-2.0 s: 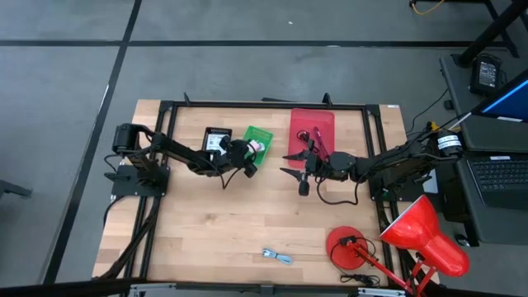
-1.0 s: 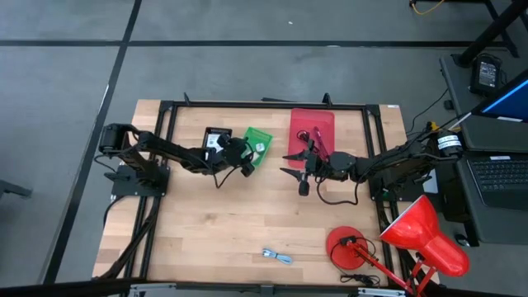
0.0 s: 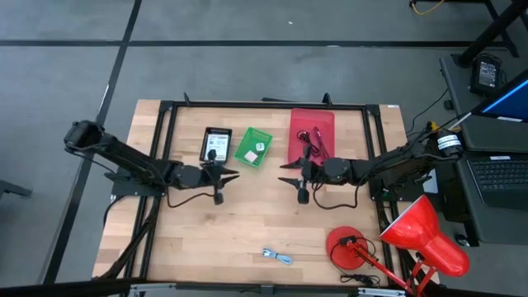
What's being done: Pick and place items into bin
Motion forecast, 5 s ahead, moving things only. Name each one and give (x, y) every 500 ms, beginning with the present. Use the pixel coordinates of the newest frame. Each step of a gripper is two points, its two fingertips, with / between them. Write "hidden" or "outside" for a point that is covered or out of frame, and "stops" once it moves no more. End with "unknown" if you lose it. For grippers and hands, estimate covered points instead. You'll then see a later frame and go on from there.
light blue coiled cable: (277, 256) (277, 256) (277, 256) (277, 256) (277, 256) (277, 256) (277, 256) (277, 256) (277, 255) (274, 250) (272, 233)
robot's left gripper: (240, 173)/(240, 175) (234, 174)/(234, 174) (228, 173)/(228, 173) stops
robot's right gripper: (279, 177)/(280, 168) (280, 203)/(280, 196) (285, 207)/(285, 207) (282, 229)/(282, 229) (283, 252)/(283, 251) (282, 263)/(283, 251) (282, 266)/(284, 252) (285, 259)/(286, 247) (285, 254)/(286, 250) (285, 249)/(285, 249) (278, 238)/(278, 238)

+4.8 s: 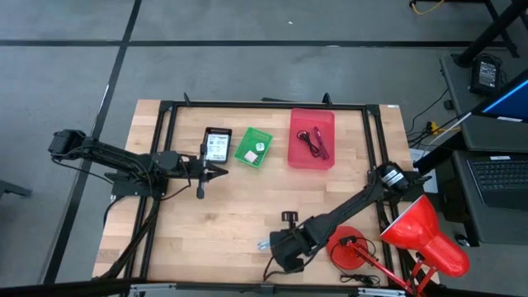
light blue coiled cable: (271, 243) (273, 219) (276, 212) (281, 206) (287, 183) (299, 157) (302, 143) (306, 139) (308, 143) (308, 148) (308, 151)
robot's right gripper: (281, 242)/(281, 242) (280, 222)/(280, 222) (277, 213)/(277, 213) (282, 208)/(282, 208) (287, 185)/(287, 185) (301, 162)/(301, 162) (303, 144)/(303, 144) (309, 146)/(309, 146) (314, 150)/(314, 150) (314, 154)/(314, 154) (311, 157)/(313, 155)

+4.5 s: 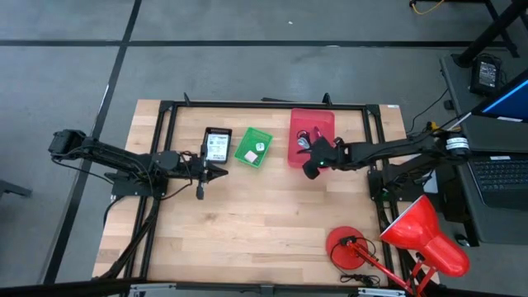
robot's left gripper: (228, 172)/(228, 173) (228, 170)/(228, 170) (228, 168)/(228, 168) (227, 164)/(227, 164) (218, 154)/(218, 154) (210, 152)/(210, 152) stops
robot's right gripper: (314, 154)/(314, 154) (311, 157)/(313, 155) (305, 151)/(307, 148) (297, 155)/(297, 155) (295, 157)/(295, 157) (293, 159)/(293, 159) (297, 158)/(297, 158) (319, 156)/(319, 156) (325, 160)/(325, 160) stops

